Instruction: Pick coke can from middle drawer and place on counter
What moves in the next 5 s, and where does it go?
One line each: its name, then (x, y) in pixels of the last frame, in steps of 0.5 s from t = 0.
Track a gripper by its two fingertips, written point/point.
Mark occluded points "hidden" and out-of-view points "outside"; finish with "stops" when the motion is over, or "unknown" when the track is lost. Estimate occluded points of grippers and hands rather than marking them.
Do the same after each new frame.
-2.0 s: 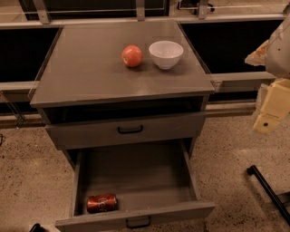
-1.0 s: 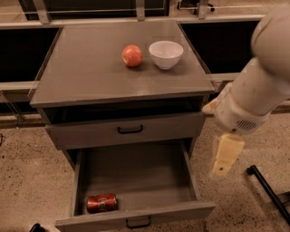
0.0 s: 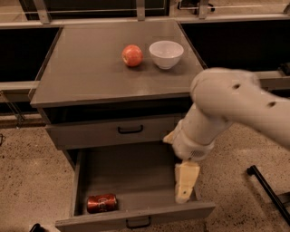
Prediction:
robot gripper with yellow fingers: (181, 201)/(164, 140) (171, 208)/(153, 147) (155, 207)/(142, 151) (138, 208)/(130, 159) (129, 205)/(125, 161) (120, 202)/(120, 164) (107, 200)/(109, 169) (99, 205)/(101, 176) (94, 208)/(97, 181) (96, 211)/(98, 186) (97, 212)/(99, 191)

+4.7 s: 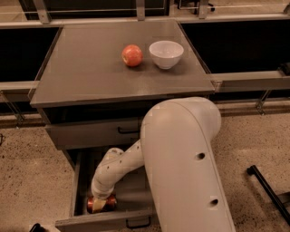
red coke can: (102, 203) (102, 202) (104, 199) (105, 191) (101, 181) (97, 169) (92, 156) (85, 134) (75, 96) (72, 83) (69, 71)
robot gripper with yellow fingers: (97, 212)/(98, 187) (98, 212)/(100, 193) (99, 210)/(102, 193) (102, 202)/(104, 184) (96, 193)/(98, 173) (90, 181)/(92, 158) (85, 168)/(87, 145) (80, 148)/(82, 126) (71, 110)/(74, 89) (68, 97)/(71, 76) (64, 84)/(67, 64)

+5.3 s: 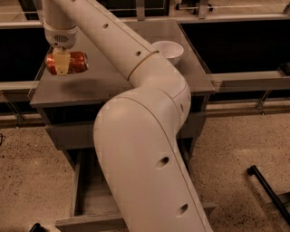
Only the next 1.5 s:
red coke can: (67, 63) (72, 69) (78, 75) (78, 75)
robot gripper with yellow fingers: (62, 75)/(65, 56) (61, 80)/(64, 50) (61, 84)/(64, 44) (64, 82)/(67, 42)

